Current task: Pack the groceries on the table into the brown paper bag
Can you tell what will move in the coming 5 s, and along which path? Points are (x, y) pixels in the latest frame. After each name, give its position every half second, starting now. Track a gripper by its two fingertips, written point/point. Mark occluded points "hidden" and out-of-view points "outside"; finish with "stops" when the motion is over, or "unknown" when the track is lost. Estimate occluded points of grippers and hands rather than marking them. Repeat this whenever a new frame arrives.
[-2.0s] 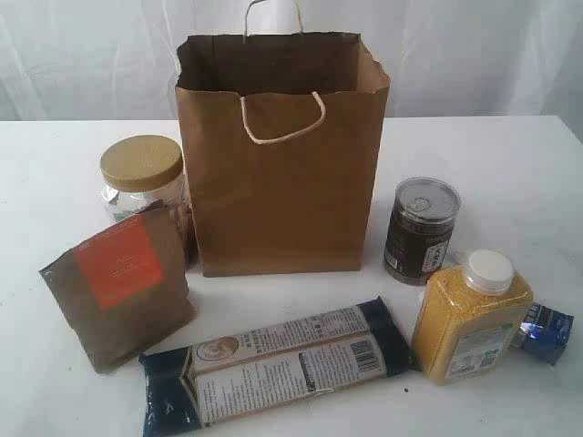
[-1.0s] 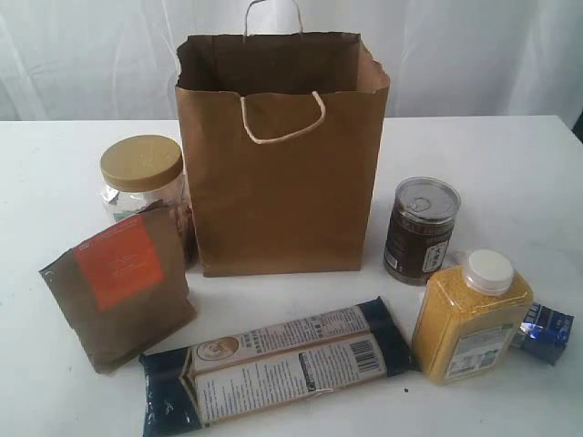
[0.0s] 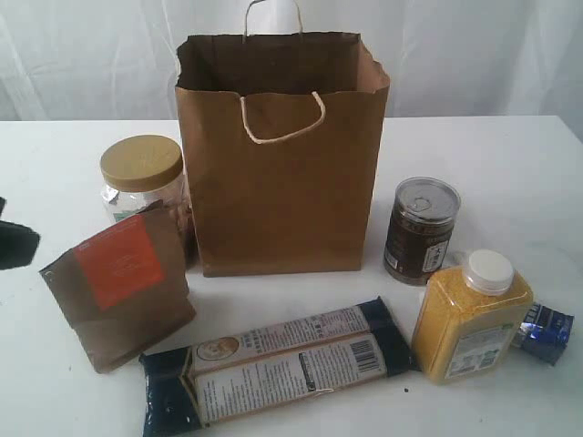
robot's left gripper: outside/(37, 248) (59, 215)/(95, 250) (96, 209)/(128, 248) (59, 67)/(113, 92) (72, 135)/(123, 151) (44, 109)/(53, 111) outside outside outside outside outside

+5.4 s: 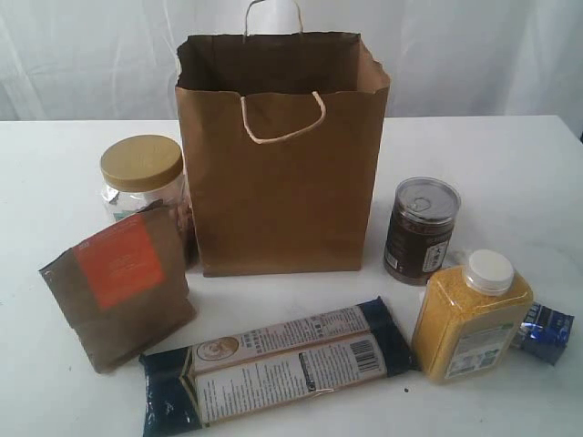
robot's right gripper: outside outside outside outside (501, 211)/(525, 149) (433, 171)/(489, 134) (416, 181)/(491, 170) (491, 206)/(544, 144) (512, 317)/(512, 236) (487, 320)/(479, 249) (476, 334)/(470, 280)

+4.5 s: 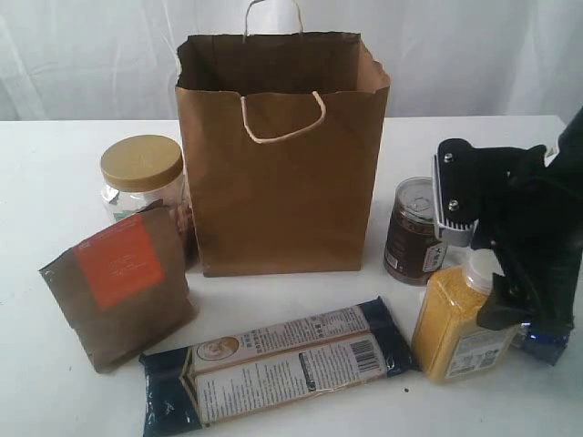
yellow grain bottle with white cap: (472, 319) (475, 320) (476, 306) (526, 70) (465, 35) (404, 0) (355, 7) (323, 31) (322, 61) hidden hidden
robot's right gripper: (487, 320)/(479, 249) (476, 334)/(470, 280) (472, 317)/(486, 268) (512, 41)/outside outside outside outside outside (284, 57)/(326, 34) (280, 54)/(329, 27) (277, 38)/(334, 7)

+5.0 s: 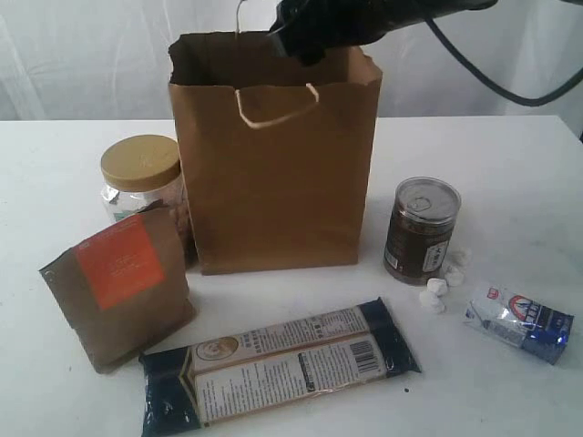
dark can with silver lid: (421, 231) (421, 231) (421, 231) (421, 231) (421, 231) (421, 231) (421, 230) (422, 229) (425, 226) (430, 223) (434, 222)
robot's right gripper: (277, 38)/(334, 7) (316, 8)/outside outside (505, 183)/outside (454, 202)/(535, 180) (423, 214)/(497, 193) (405, 219)/(474, 198) (397, 221)/(464, 201) (398, 213)/(466, 197) (395, 211)/(461, 199) (399, 213)/(453, 204)

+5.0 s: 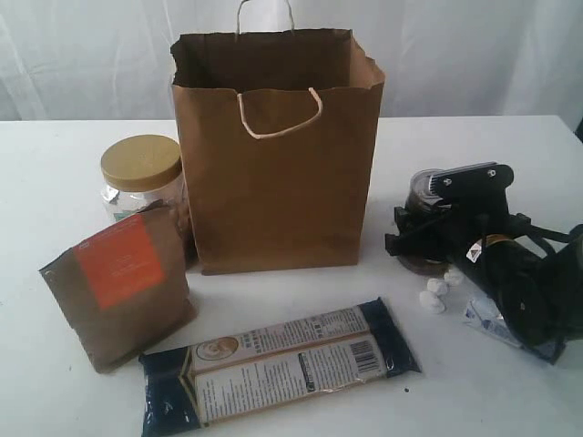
dark can with silver lid: (434, 222) (476, 134) (488, 55) (380, 9) (322, 12) (277, 26) (241, 38) hidden hidden hidden hidden
robot's right gripper: (399, 213)/(453, 204) (414, 165)/(474, 158) (479, 4)/outside outside outside (192, 19)/outside (193, 34)/(255, 3) (183, 19)/outside (193, 12)/outside outside (477, 40)/outside

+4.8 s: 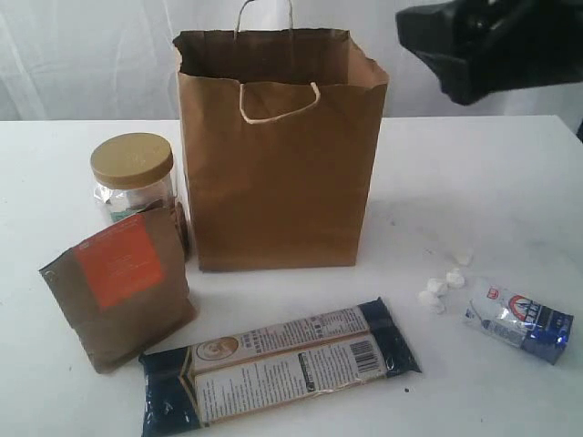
robot's right gripper: (411, 28)/outside (530, 69)/outside (542, 149)/outside (516, 174)/outside (481, 220)/(552, 216) (453, 248)/(511, 246) (444, 257)/(498, 255) (442, 258)/(494, 256) (442, 260)/(487, 259) (463, 250)/(470, 251) (496, 20)/(505, 19)

